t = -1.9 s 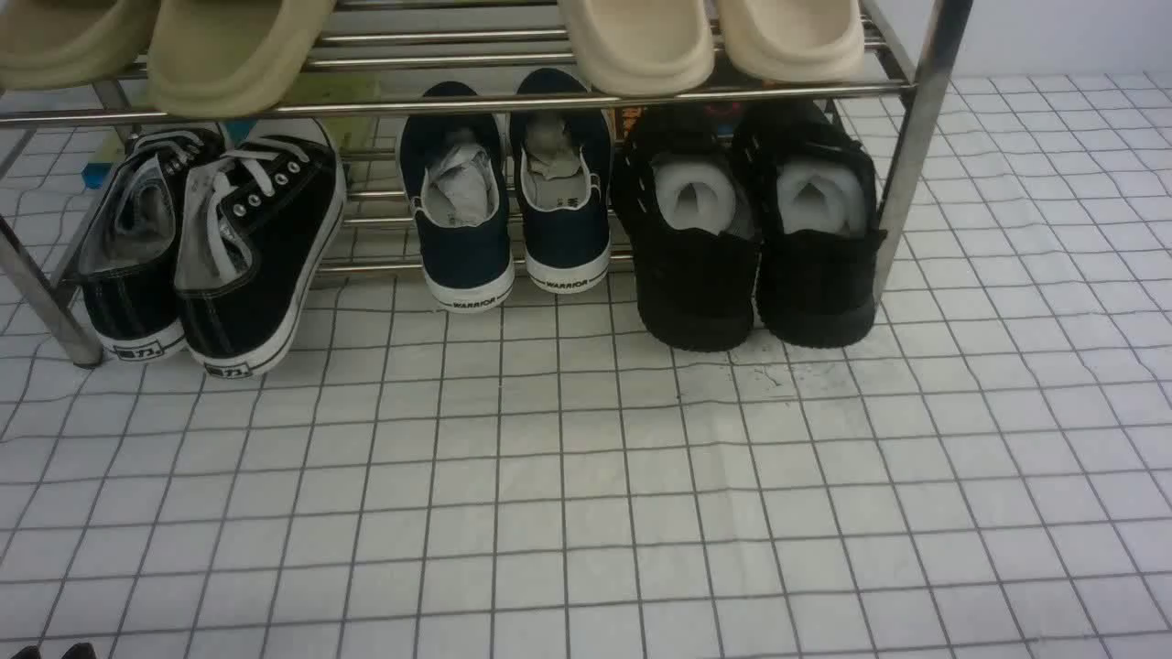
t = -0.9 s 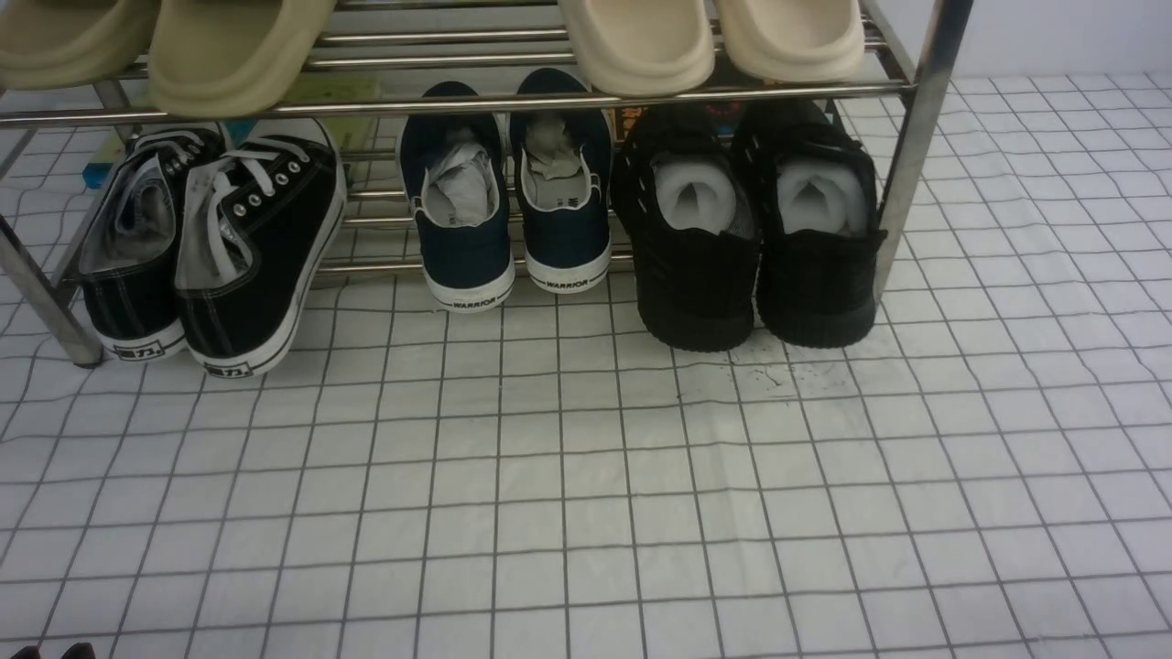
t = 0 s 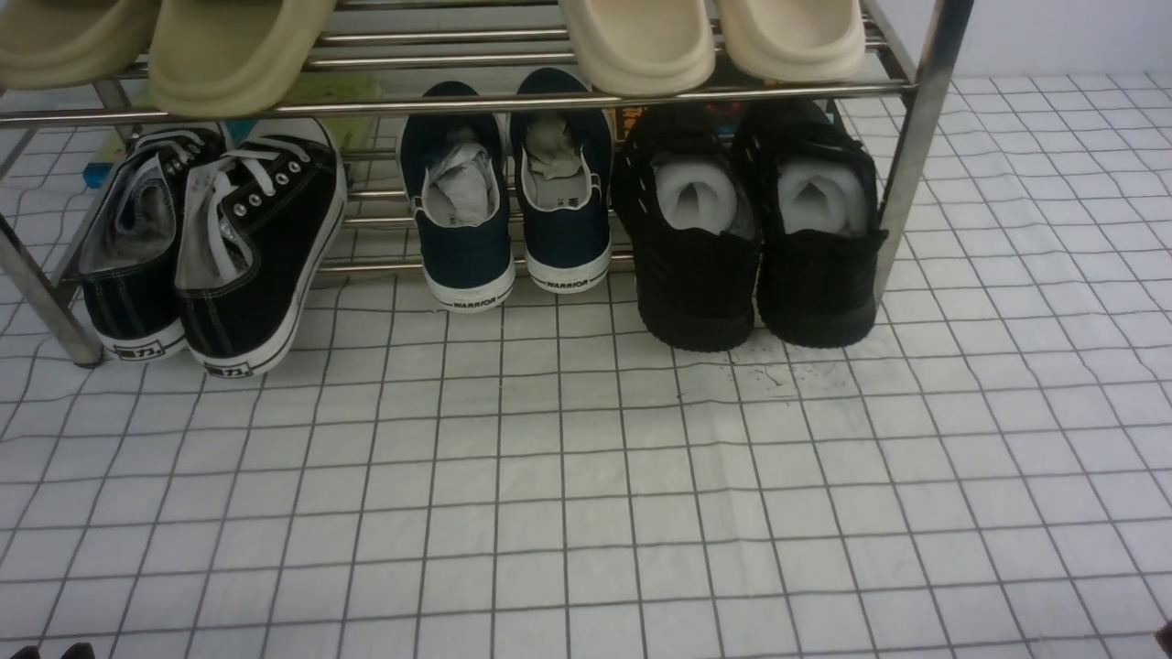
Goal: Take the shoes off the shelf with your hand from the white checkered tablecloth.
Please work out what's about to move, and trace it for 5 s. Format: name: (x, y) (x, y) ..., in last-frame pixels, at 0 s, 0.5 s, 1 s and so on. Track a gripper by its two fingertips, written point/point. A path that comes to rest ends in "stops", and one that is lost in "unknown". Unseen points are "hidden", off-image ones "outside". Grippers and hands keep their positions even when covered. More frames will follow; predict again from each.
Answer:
black knit sneaker: (687, 227) (687, 227) (687, 227) (687, 227) (687, 228) (709, 262) (654, 386) (616, 430) (616, 422) (599, 470) (599, 470)
robot's right gripper: outside outside (907, 428)/(925, 426) (670, 245)/(726, 219) (634, 259)/(679, 234) (677, 240)/(679, 239) (619, 372)/(623, 369) (594, 429)/(599, 426) (561, 444)/(571, 438) (591, 361)/(592, 360) (754, 263)/(808, 243)

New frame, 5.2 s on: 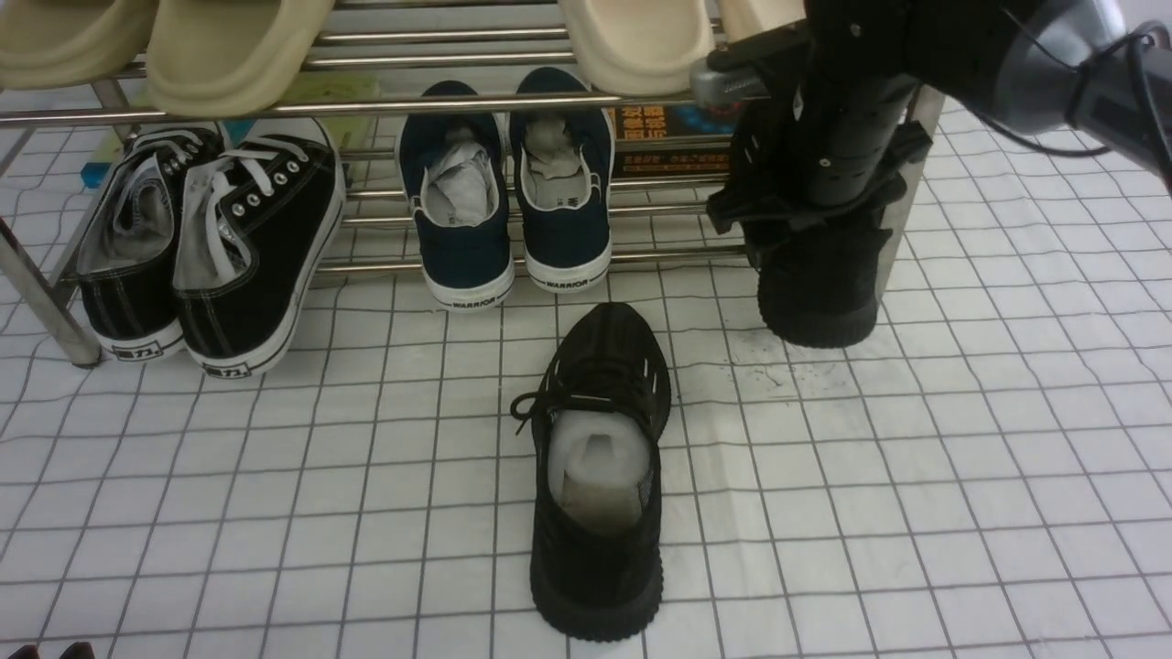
black knit sneaker: (809, 223) (811, 224) (814, 224) (806, 297) (779, 417) (760, 424) (748, 432) stops
cream slipper: (787, 18) (785, 10) (775, 13) (745, 50) (737, 69) (731, 77) stops
robot's right gripper: (757, 254)/(831, 227) (755, 228)/(832, 202) (788, 249)/(790, 248) (797, 347)/(799, 346) (765, 409)/(768, 408) (718, 473)/(729, 469) (703, 397)/(740, 383) (1078, 355)/(1078, 355) (988, 508)/(989, 508) (982, 562)/(984, 560) (1125, 597)/(1128, 595)

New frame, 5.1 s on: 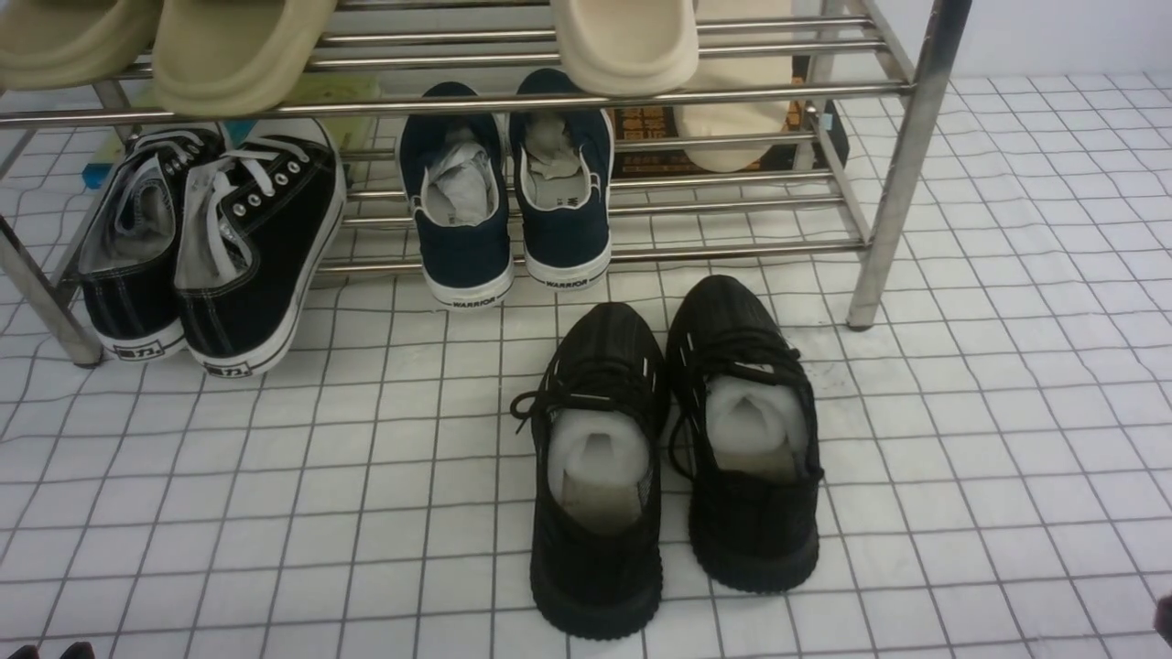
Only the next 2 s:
robot's right gripper: (1169, 619)/outside outside stops

